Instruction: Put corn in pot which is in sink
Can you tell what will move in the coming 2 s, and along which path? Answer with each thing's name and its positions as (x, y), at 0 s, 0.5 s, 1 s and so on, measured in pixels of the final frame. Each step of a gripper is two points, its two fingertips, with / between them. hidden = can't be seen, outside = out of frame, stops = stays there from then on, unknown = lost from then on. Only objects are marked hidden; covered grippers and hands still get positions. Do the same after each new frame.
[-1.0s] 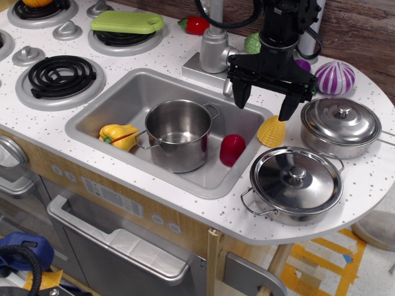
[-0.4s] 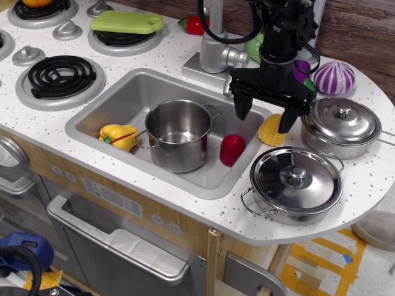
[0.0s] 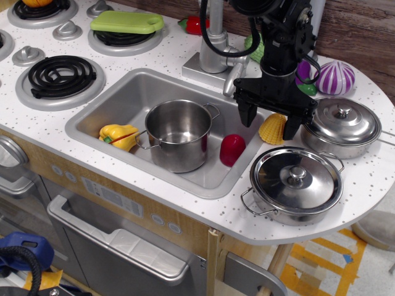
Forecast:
yellow toy corn: (273, 129) (271, 128) (236, 121) (197, 108) (167, 138)
black robot gripper: (247, 126)/(287, 139) (253, 131)/(284, 141) (219, 121)/(246, 134) (181, 101)/(207, 117) (148, 102)/(178, 120)

